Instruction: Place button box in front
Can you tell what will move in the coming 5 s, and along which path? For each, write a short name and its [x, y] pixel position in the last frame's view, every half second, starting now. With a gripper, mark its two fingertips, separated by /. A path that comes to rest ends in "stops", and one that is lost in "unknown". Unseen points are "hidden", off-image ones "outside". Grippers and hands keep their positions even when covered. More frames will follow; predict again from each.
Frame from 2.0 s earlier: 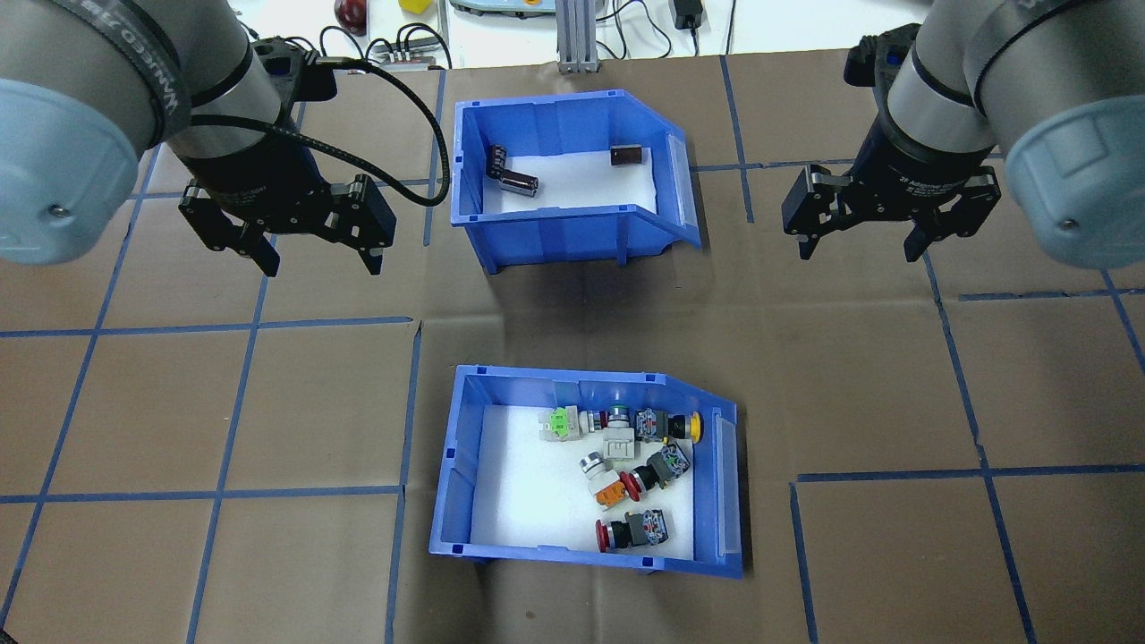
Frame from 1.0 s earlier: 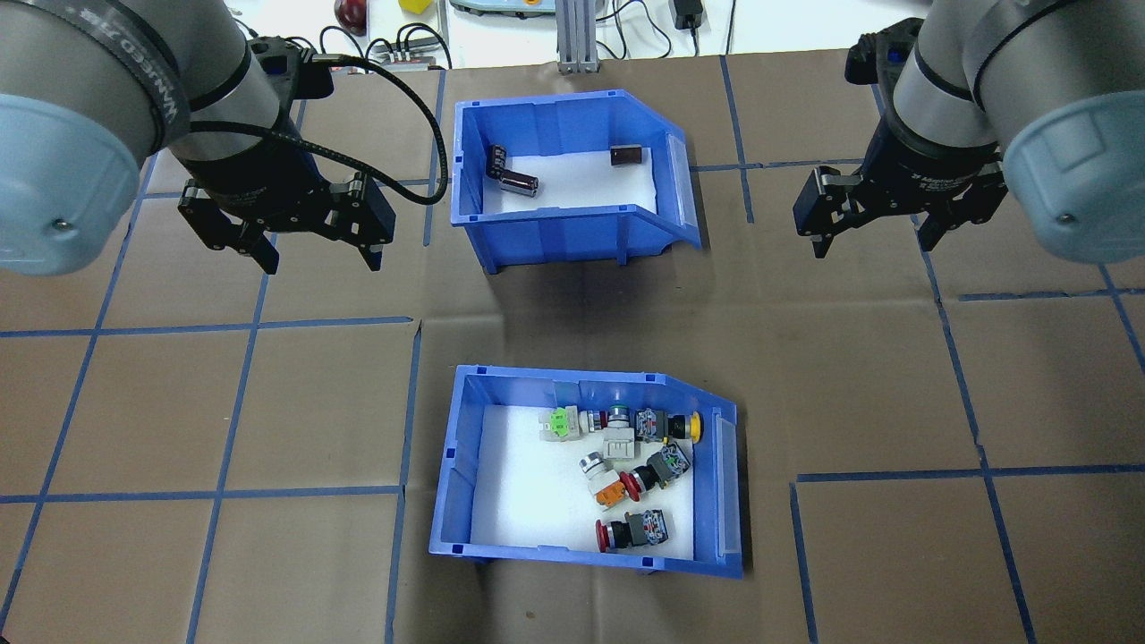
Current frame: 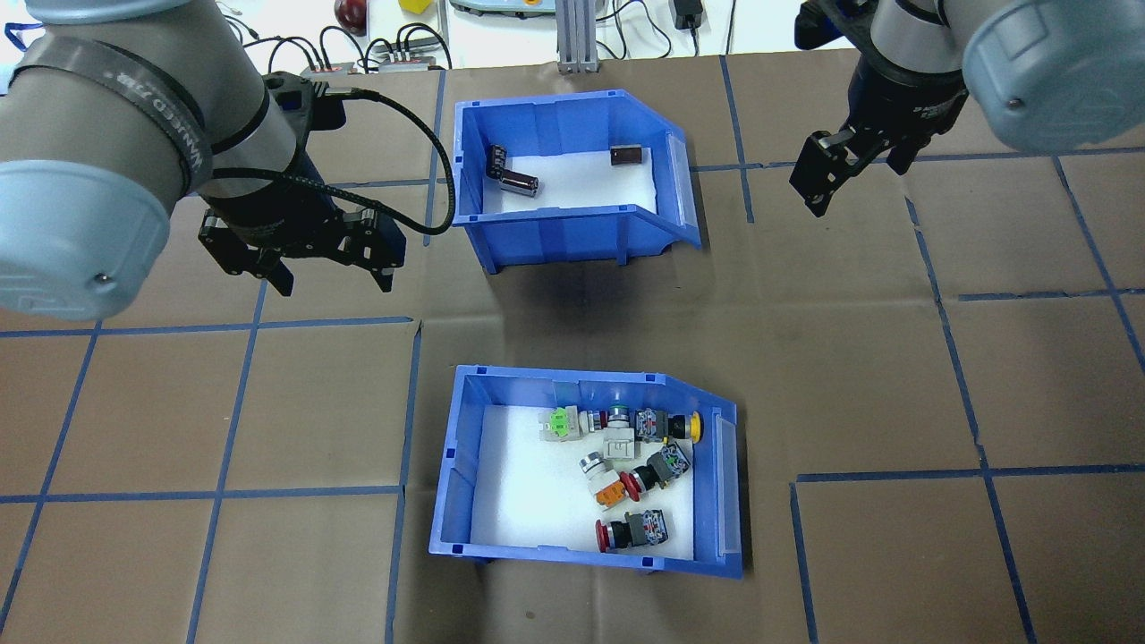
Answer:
blue bin with push buttons: [587, 471] [587, 471] [587, 471] [587, 471] [587, 471] [587, 471] [587, 471] [588, 472] [568, 440] [508, 347] [501, 262]
blue bin with dark capacitors: [572, 181] [572, 181] [572, 181] [572, 181] [572, 181] [572, 181] [572, 181] [574, 173] [628, 147] [769, 102] [866, 113]
robot's left gripper: [293, 290]/[384, 286] [301, 366]/[392, 336] [374, 486]/[449, 419] [489, 590]/[516, 495] [520, 610]/[523, 518] [532, 596]/[537, 513] [553, 572]/[556, 540] [567, 562]/[567, 562] [555, 525]/[555, 525] [491, 435]/[491, 435] [481, 340]/[481, 340]
robot's right gripper: [815, 208]/[889, 168] [774, 192]/[809, 135] [679, 189]/[694, 130] [596, 191]/[598, 132] [535, 221]/[531, 164] [546, 249]/[543, 205] [551, 241]/[551, 237] [553, 216]/[553, 214] [615, 155]/[615, 152] [748, 131]/[747, 128] [851, 157]/[851, 154]

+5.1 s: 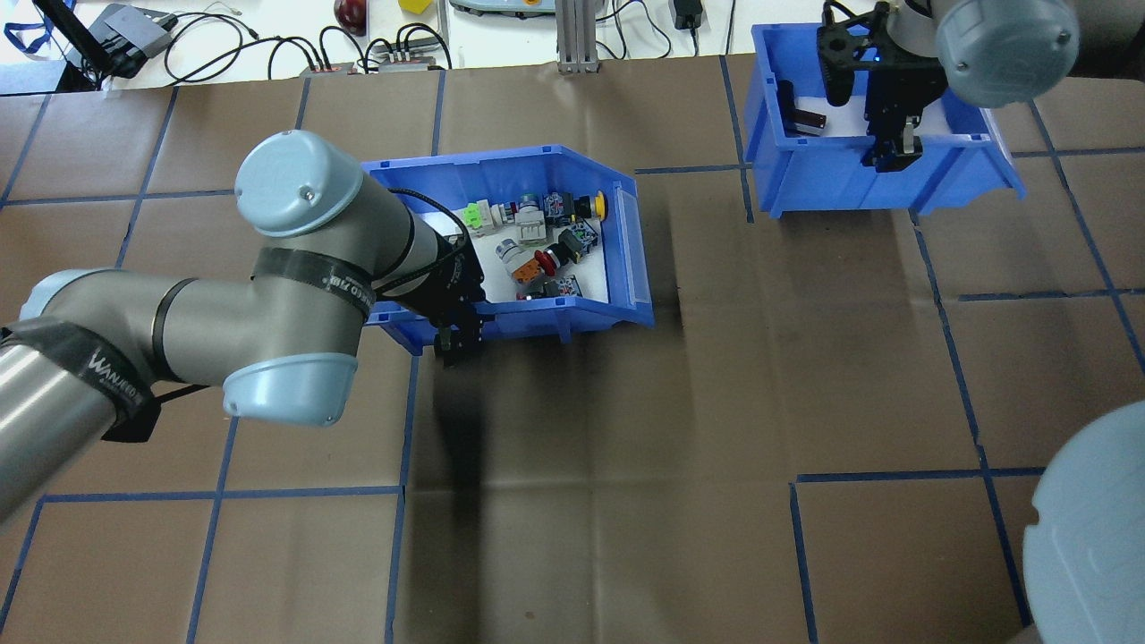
blue bin with push buttons: [504, 247] [555, 210] [582, 196] [598, 192] [592, 202] stops
blue bin with dark capacitors: [880, 120] [926, 167] [936, 197] [934, 230] [932, 268] [928, 313] [902, 357] [812, 375] [713, 390] [684, 412] [663, 414]
robot's left gripper: [486, 323]/[486, 323] [535, 276]/[535, 275] [559, 257]/[559, 254] [570, 267]/[578, 213] [568, 275]/[579, 214] [462, 290]/[497, 226] [321, 241]/[404, 203] [239, 205]/[333, 193] [223, 200]/[318, 193] stops
robot's right gripper: [866, 164]/[865, 162] [921, 213]/[920, 210] [942, 248]/[941, 244] [937, 281]/[936, 278] [935, 323]/[934, 319] [933, 380]/[932, 375] [901, 434]/[899, 429] [803, 456]/[803, 450] [695, 476]/[695, 470] [662, 501]/[661, 495] [641, 525]/[638, 467]

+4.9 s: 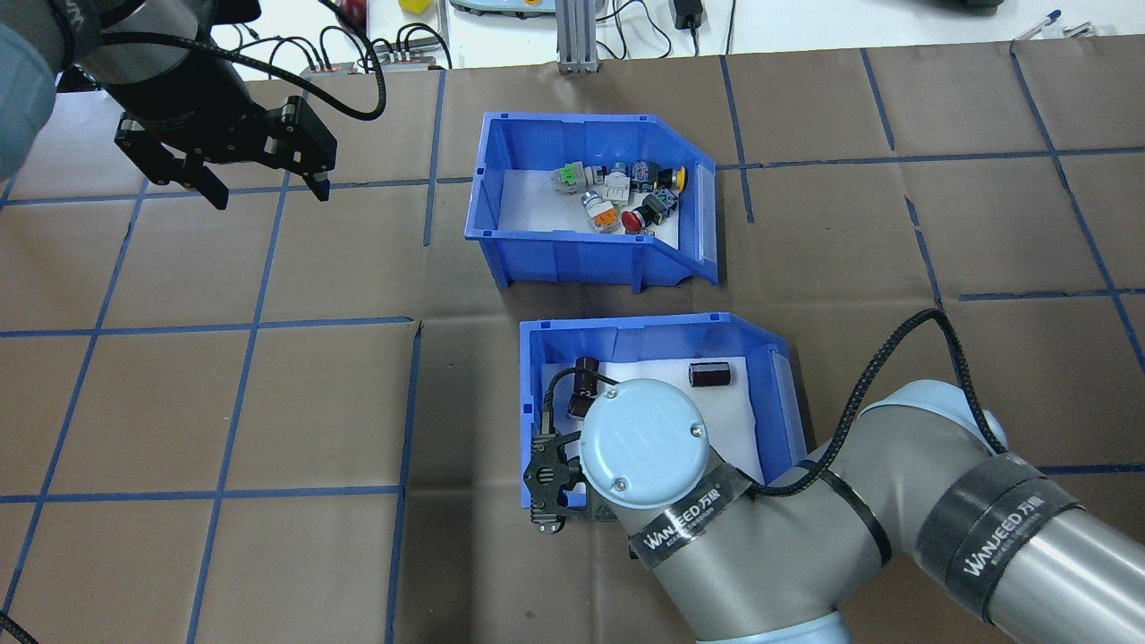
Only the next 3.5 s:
robot's right gripper: [642, 518]/[640, 474] [633, 532]/[634, 448] [666, 515]/[674, 423] [779, 391]/[819, 311] [831, 278]/[913, 232] [814, 205]/[913, 196] [805, 200]/[903, 199] [805, 201]/[903, 200]

